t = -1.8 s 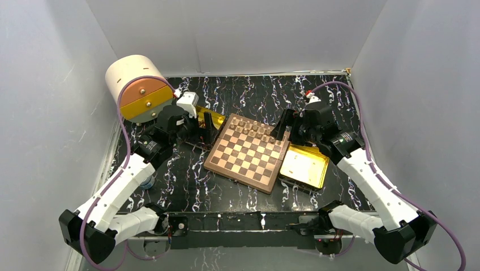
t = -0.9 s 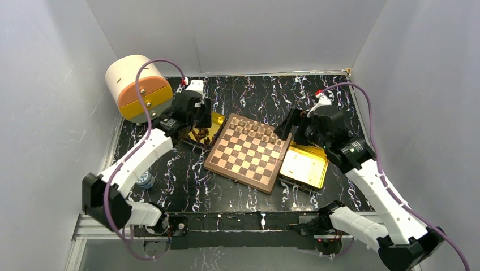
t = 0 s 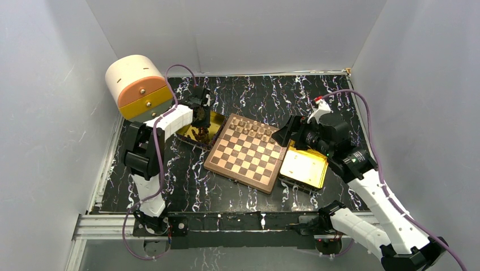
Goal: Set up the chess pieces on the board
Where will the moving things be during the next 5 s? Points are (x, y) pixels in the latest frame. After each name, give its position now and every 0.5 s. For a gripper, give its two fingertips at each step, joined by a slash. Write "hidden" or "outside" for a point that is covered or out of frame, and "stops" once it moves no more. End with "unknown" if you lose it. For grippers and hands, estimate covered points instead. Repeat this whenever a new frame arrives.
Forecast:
dark chess pawn: (201, 133) (201, 133) (201, 133) (201, 133) (201, 133) (202, 131) (208, 138) (213, 146) (217, 152) stops
robot's left gripper: (202, 126)/(206, 126) (205, 127)/(209, 127) (205, 129)/(208, 129) (205, 129)/(208, 129) (205, 130)/(207, 130) (204, 124)/(206, 125) (214, 129)/(217, 129) (215, 146)/(217, 146) (217, 149)/(219, 150) stops

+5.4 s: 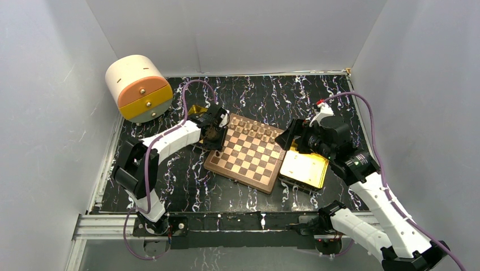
tall dark chess piece: hidden hidden hidden (199, 131) (199, 131) (199, 131) hidden hidden (228, 106) (233, 95) (233, 91)
robot's left gripper: (216, 149)/(222, 150) (212, 128)/(220, 130) (194, 111)/(200, 111) (196, 121)/(201, 121) (194, 123)/(200, 123) (197, 124)/(200, 125) (198, 118)/(201, 117) (211, 114)/(214, 114) (227, 106)/(228, 105) (231, 96)/(231, 95) (231, 93)/(231, 92)
robot's right gripper: (276, 138)/(295, 140) (276, 141)/(295, 142) (275, 141)/(294, 143) (273, 140)/(292, 142) (273, 139)/(291, 142) (274, 139)/(292, 141) (274, 139)/(292, 142) (266, 137)/(283, 140) (250, 112)/(260, 117) (243, 94)/(246, 103) (241, 90)/(240, 96)

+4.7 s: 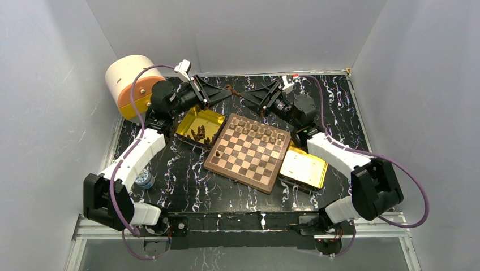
tall dark chess piece: (233, 91) (233, 91) (233, 92) (232, 95) (229, 99) hidden (241, 139) (245, 141) (247, 143) (246, 144) (260, 149)
robot's left gripper: (231, 94)/(231, 92) (231, 94)/(231, 92) (231, 96)/(231, 94) (230, 103)/(230, 101) (230, 104)/(231, 103) (220, 117)/(222, 117) (239, 141)/(241, 143) (243, 145)/(244, 148) (245, 147)/(246, 150) (244, 144)/(247, 150) (229, 134)/(243, 144)
robot's right gripper: (242, 93)/(243, 100) (240, 90)/(239, 97) (237, 91)/(237, 94) (241, 98)/(241, 98) (242, 105)/(247, 109) (250, 119)/(258, 122) (251, 119)/(258, 119) (247, 130)/(254, 132) (245, 138)/(251, 141) (247, 141)/(248, 141) (261, 144)/(263, 144)

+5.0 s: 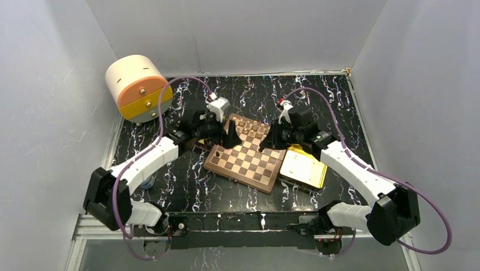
tall dark chess piece: (261, 149) (254, 174) hidden hidden hidden hidden (258, 177) stops
small dark chess piece: hidden (217, 138) (217, 138) (217, 138) (217, 138) (217, 138) (217, 138) (217, 138) (217, 138) (218, 139) (228, 139)
robot's left gripper: (227, 133)/(242, 141) (191, 122)/(211, 119) (184, 129)/(205, 126) (184, 129)/(205, 127) (184, 129)/(205, 127) (185, 130)/(204, 128) (194, 131)/(205, 129) (196, 134)/(206, 131) (197, 136)/(206, 133) stops
robot's right gripper: (262, 145)/(263, 145) (255, 167)/(256, 166) (256, 171)/(258, 170) (258, 174)/(260, 173) (256, 173)/(259, 172) (250, 171)/(261, 168) (238, 149)/(248, 145) (220, 140)/(228, 134) (217, 142)/(223, 137) (219, 139)/(221, 138) (227, 139)/(228, 138)

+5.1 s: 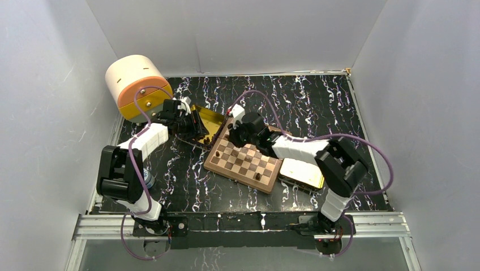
small dark chess piece: (229, 139) (251, 136) (250, 145) (244, 148) (242, 149) (244, 150) (247, 143) (248, 140) (249, 140) (256, 144) (264, 155)
robot's left gripper: (200, 136)/(209, 133) (219, 127)/(227, 131) (237, 138)/(238, 152) (243, 145)/(242, 159) (246, 148)/(245, 158) (246, 149)/(246, 154) (249, 141)/(250, 144) (249, 139)/(250, 143) (249, 139)/(251, 142) (242, 132)/(251, 149) (211, 124)/(228, 135)
robot's right gripper: (229, 138)/(231, 136) (253, 137)/(255, 136) (252, 147)/(253, 147) (246, 147)/(248, 148) (244, 149)/(245, 149) (245, 150)/(246, 150) (251, 140)/(253, 141) (249, 136)/(253, 137) (249, 136)/(251, 137) (256, 140)/(258, 141) (270, 153)/(272, 153)

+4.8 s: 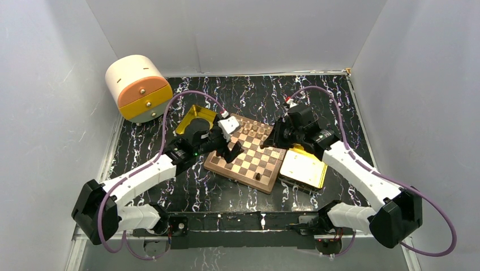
small dark chess piece: (263, 147) (266, 167) (267, 179) stops
robot's left gripper: (232, 131)/(244, 149) (196, 125)/(215, 131) (183, 124)/(204, 130) stops
robot's right gripper: (265, 143)/(268, 143) (268, 170)/(271, 170) (268, 177)/(271, 176) (268, 177)/(271, 177) (267, 176)/(270, 176) (267, 176)/(270, 176) (267, 176)/(270, 176) (265, 176)/(269, 176) stops

